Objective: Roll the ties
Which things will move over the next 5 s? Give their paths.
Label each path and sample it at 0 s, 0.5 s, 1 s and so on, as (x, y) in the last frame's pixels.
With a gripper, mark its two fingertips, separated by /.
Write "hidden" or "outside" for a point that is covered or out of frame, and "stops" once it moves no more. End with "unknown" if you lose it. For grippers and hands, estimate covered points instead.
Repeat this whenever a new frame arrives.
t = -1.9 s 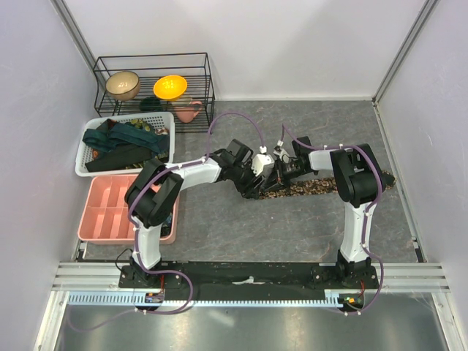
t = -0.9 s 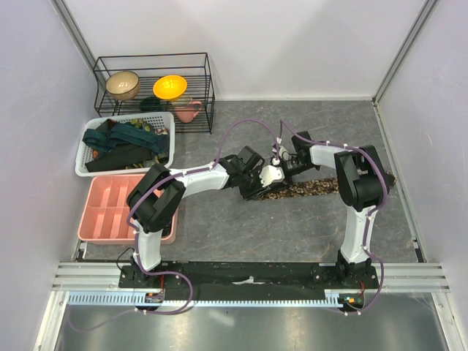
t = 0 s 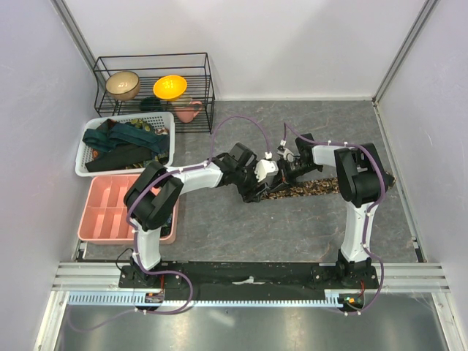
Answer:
robot's left gripper: (255, 186)/(260, 200) (261, 190)/(263, 197) (268, 188)/(270, 196) (266, 191)/(267, 198) (265, 191)/(267, 198) (265, 191)/(267, 198) (254, 188)/(259, 204) (268, 186)/(273, 200) (272, 189)/(274, 198) (269, 196)/(271, 204) (264, 195)/(267, 208)
robot's right gripper: (269, 192)/(269, 192) (269, 192)/(269, 192) (269, 192)/(269, 192) (270, 191)/(271, 192) (270, 186)/(275, 190) (269, 190)/(269, 190) (275, 192)/(275, 192) (275, 193)/(275, 193) (274, 194)/(274, 194) (271, 201)/(271, 201) (267, 201)/(267, 201)

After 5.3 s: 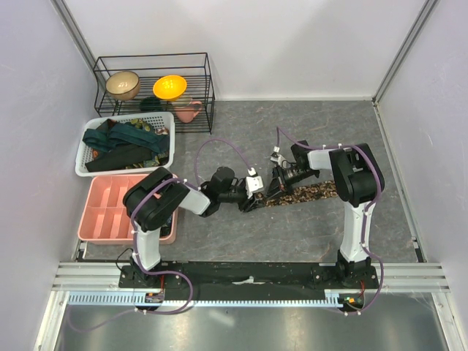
robot's left gripper: (263, 195)/(265, 205) (261, 192)/(264, 200) (261, 191)/(263, 199) (261, 191)/(263, 199) (261, 191)/(263, 199) (262, 190)/(265, 200) (257, 188)/(262, 204) (268, 189)/(271, 200) (270, 190)/(273, 199) (272, 190)/(275, 199) (274, 190)/(276, 198)
robot's right gripper: (265, 200)/(265, 200) (263, 195)/(264, 196) (269, 190)/(272, 192) (265, 186)/(269, 189) (263, 188)/(266, 190) (269, 192)/(269, 192) (274, 193)/(274, 193) stops

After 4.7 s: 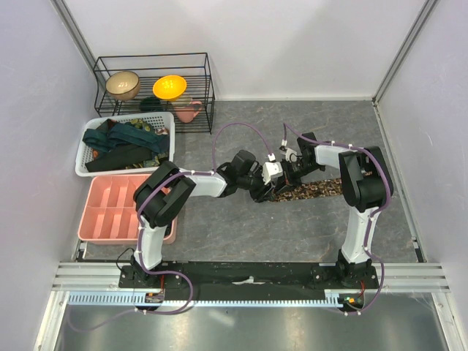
robot's left gripper: (273, 190)/(275, 199) (273, 190)/(275, 198) (268, 190)/(269, 198) (268, 191)/(269, 199) (268, 191)/(269, 199) (268, 189)/(270, 202) (268, 188)/(271, 202) (276, 187)/(278, 197) (268, 185)/(270, 192) (265, 185)/(267, 192) (264, 186)/(264, 193)
robot's right gripper: (274, 194)/(274, 194) (272, 194)/(272, 194) (271, 188)/(274, 189) (270, 187)/(274, 190) (270, 190)/(271, 191) (274, 192)/(274, 192) (278, 192)/(279, 192) (279, 192)/(279, 192) (272, 185)/(273, 185) (280, 186)/(280, 186) (279, 187)/(279, 187)

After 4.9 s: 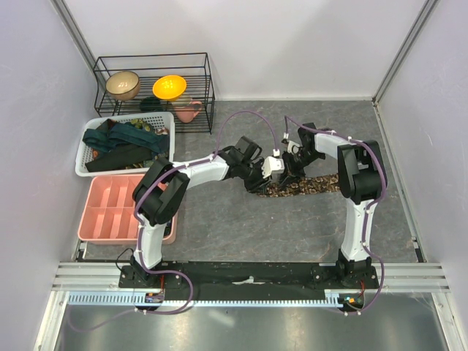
robot's right gripper: (279, 186)/(279, 187) (275, 186)/(278, 186) (269, 186)/(273, 190) (265, 188)/(266, 189) (268, 190)/(268, 190) (272, 191)/(272, 191) (275, 192)/(275, 192) (270, 193)/(270, 193) (273, 185)/(277, 186) (263, 185)/(267, 187) (269, 190)/(269, 190)

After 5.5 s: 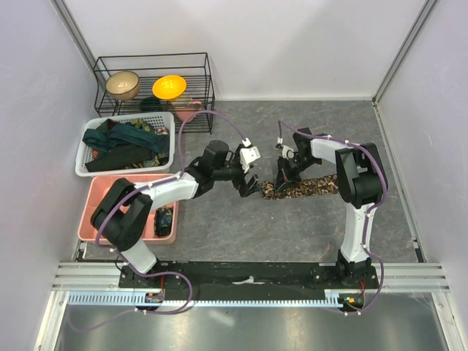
brown floral tie: (307, 187) (303, 187) (300, 188) (298, 189) (296, 192) stops
robot's left gripper: (254, 166)/(263, 187) (256, 181)/(262, 200) (261, 192)/(264, 201) (260, 190)/(262, 200) (258, 190)/(260, 199) (258, 190)/(260, 199) (262, 188)/(265, 203) (269, 190)/(271, 200) (263, 191)/(264, 199) stops
robot's right gripper: (274, 192)/(274, 192) (266, 196)/(266, 196) (265, 197)/(265, 197) (267, 192)/(274, 193) (266, 190)/(272, 192) (265, 191)/(265, 191) (274, 194)/(274, 194) (274, 194)/(274, 194) (275, 188)/(279, 190) (265, 190)/(269, 192) (268, 193)/(270, 194)

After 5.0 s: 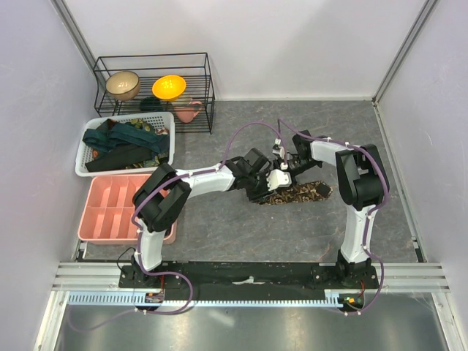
robot's left gripper: (264, 193)/(265, 201) (264, 193)/(265, 201) (264, 189)/(268, 205) (272, 188)/(275, 203) (268, 192)/(269, 200) (265, 191)/(267, 199) (266, 192)/(267, 199) (270, 185)/(272, 200) (276, 187)/(277, 196) (276, 188)/(276, 195) (274, 183)/(276, 191)
robot's right gripper: (267, 193)/(269, 194) (269, 194)/(269, 194) (281, 199)/(281, 199) (280, 200)/(280, 200) (274, 196)/(275, 196) (272, 186)/(278, 188) (272, 192)/(272, 192) (278, 193)/(278, 193) (280, 194)/(280, 194) (284, 182)/(286, 183) (285, 186)/(287, 186)

